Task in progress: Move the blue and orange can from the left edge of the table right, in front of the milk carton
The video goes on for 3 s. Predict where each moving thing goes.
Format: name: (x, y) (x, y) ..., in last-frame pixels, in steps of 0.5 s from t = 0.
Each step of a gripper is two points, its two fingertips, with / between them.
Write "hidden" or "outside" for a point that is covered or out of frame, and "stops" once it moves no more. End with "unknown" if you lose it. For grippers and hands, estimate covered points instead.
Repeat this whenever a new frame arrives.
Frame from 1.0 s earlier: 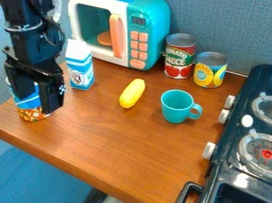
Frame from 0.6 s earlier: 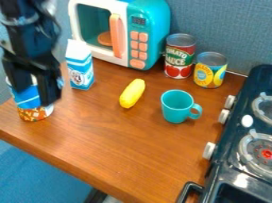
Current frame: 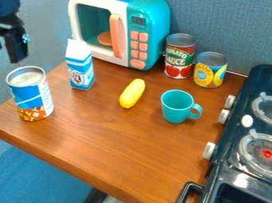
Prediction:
blue and orange can: (30, 94) (30, 94) (30, 94) (34, 96) (54, 102) (82, 114) (87, 122)
black robot gripper: (0, 52)/(16, 62) (1, 63)/(22, 72) (3, 72)/(24, 79) (10, 80)/(31, 88) (33, 92)/(54, 97) (61, 104)/(81, 108) (66, 105)/(85, 108)

